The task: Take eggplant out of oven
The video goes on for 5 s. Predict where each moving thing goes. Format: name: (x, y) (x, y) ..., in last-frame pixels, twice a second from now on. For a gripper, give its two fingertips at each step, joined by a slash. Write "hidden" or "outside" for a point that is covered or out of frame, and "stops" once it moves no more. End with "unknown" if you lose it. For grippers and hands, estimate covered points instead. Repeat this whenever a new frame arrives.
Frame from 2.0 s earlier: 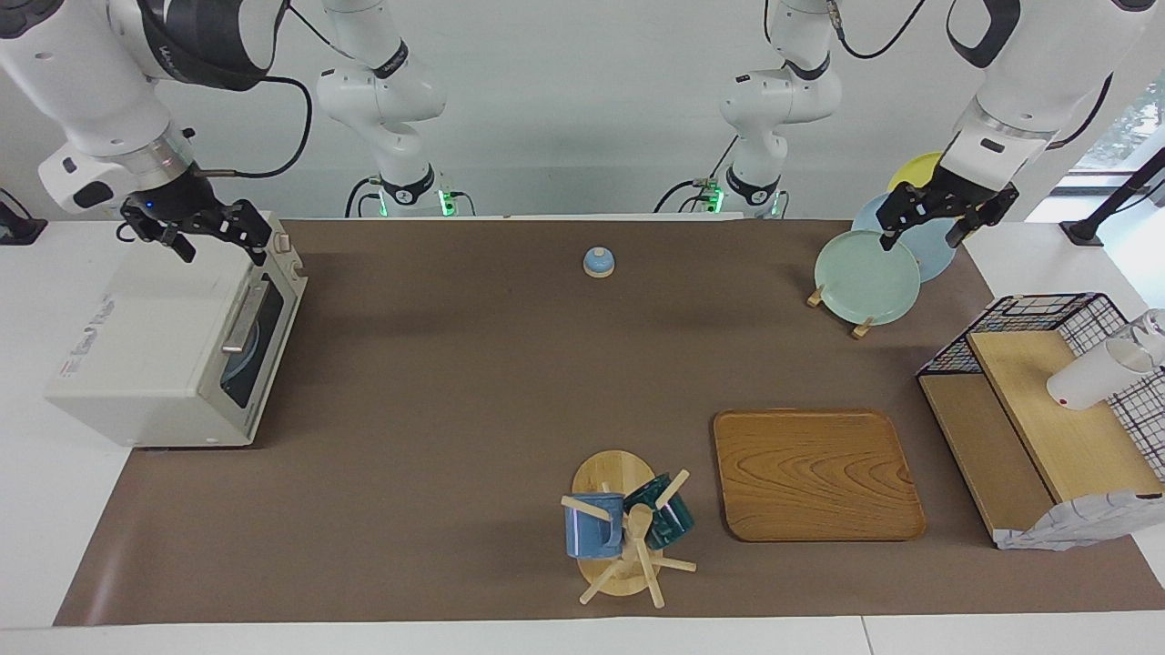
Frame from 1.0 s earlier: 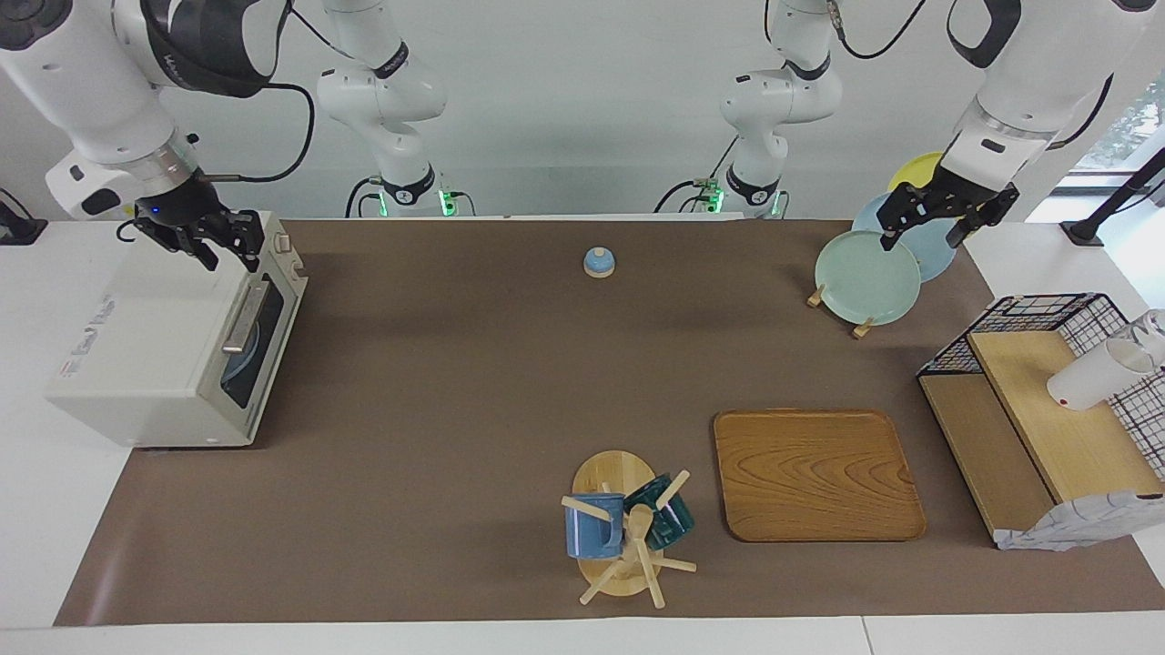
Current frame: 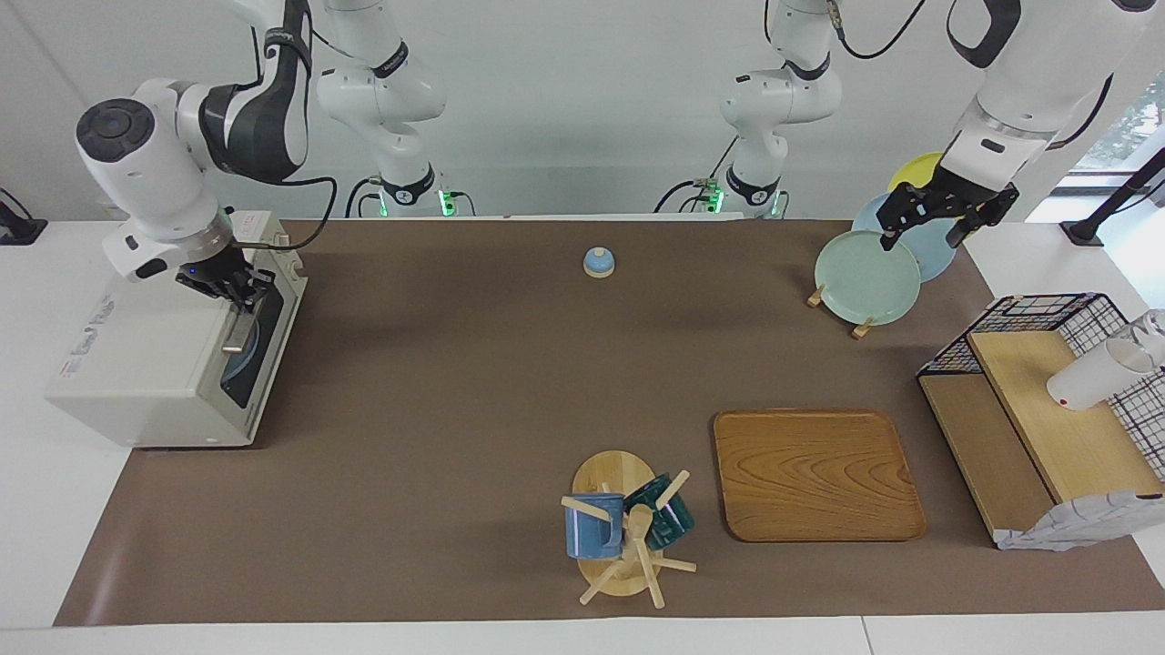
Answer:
toaster oven door: (257, 348) (257, 348) (268, 349) (294, 355) (309, 364) stops
light blue plate: (235, 346) (235, 346) (235, 346) (237, 346) (247, 348) (252, 349) (254, 351) (255, 351) (255, 351) (260, 355) (289, 359)
dark purple eggplant: hidden hidden hidden hidden (238, 344) (242, 344) (244, 344) (244, 344) (244, 344) (244, 350) (277, 354)
robot's right gripper: (247, 308)/(247, 308) (253, 313)/(253, 313) (283, 320)/(283, 320) (339, 347)/(339, 347) (362, 372)/(362, 372) (365, 391)/(365, 391) (359, 375)/(372, 376) (317, 347)/(348, 352) (293, 345)/(324, 350) (305, 350)/(307, 350) (380, 346)/(382, 346)

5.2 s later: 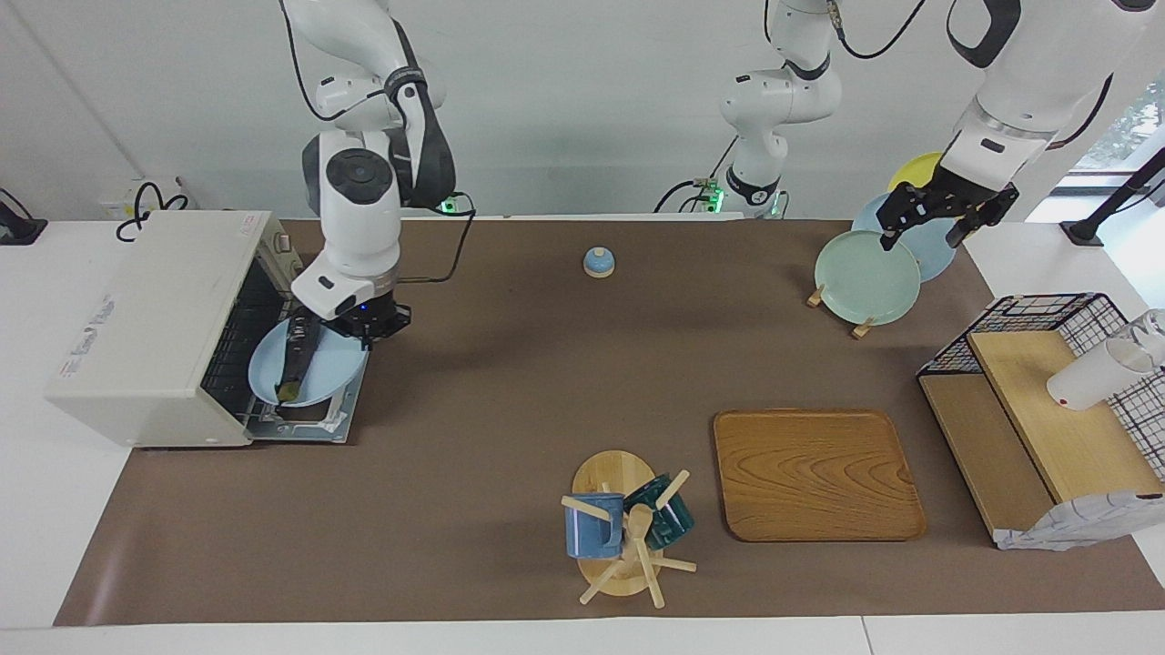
toaster oven door: (315, 369) (315, 369) (315, 369) (315, 369) (315, 369) (315, 369) (315, 369) (312, 367) (308, 364) (272, 349) (260, 348)
light blue plate: (306, 360) (470, 352) (586, 360) stops
dark purple eggplant: (297, 355) (459, 345) (578, 355) stops
robot's left gripper: (891, 245)/(952, 242) (891, 245)/(952, 242) (891, 245)/(952, 242) (891, 245)/(952, 242) (891, 245)/(952, 242) (886, 245)/(947, 242) (822, 248)/(885, 251) (709, 292)/(767, 300) (609, 336)/(661, 342) (568, 345)/(616, 351) (561, 344)/(607, 350)
robot's right gripper: (438, 342)/(440, 342) (591, 359)/(592, 359) (635, 364)/(636, 364) (630, 365)/(647, 368) (470, 373)/(470, 373) (384, 383)/(384, 383) (385, 375)/(386, 375) (368, 375)/(368, 375) (357, 364)/(357, 364) (288, 326)/(289, 326) (261, 317)/(269, 317)

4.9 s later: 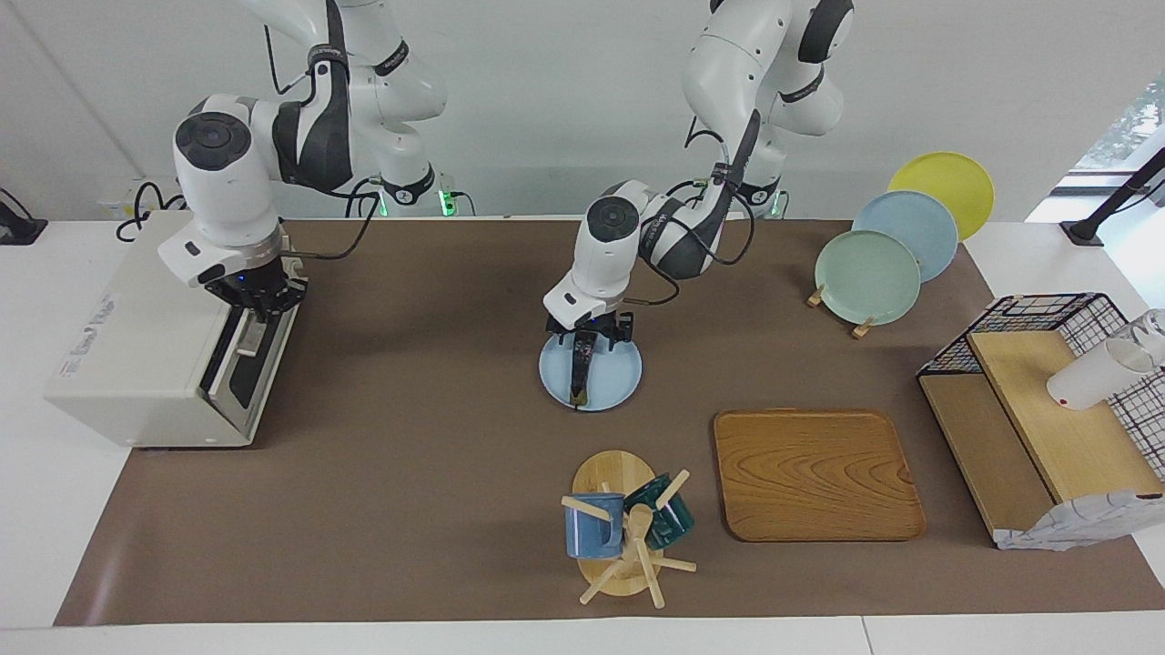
dark purple eggplant: (582, 362) (584, 363) (608, 373) (682, 388) (816, 438) (840, 479) (829, 481) stops
robot's left gripper: (560, 343)/(606, 349) (573, 350)/(597, 353) (596, 358)/(616, 359) (688, 368)/(710, 367) (804, 401)/(825, 399) (817, 455)/(837, 453) (814, 456)/(836, 456) (824, 441)/(876, 441) (884, 340)/(943, 339) (898, 253)/(959, 250) (866, 250)/(924, 248)
robot's right gripper: (262, 318)/(270, 319) (259, 293)/(280, 295) (246, 282)/(308, 285) (250, 281)/(312, 283) (250, 277)/(315, 278) (244, 277)/(309, 279) (235, 276)/(300, 279) (225, 275)/(289, 279) (221, 262)/(286, 266) stops

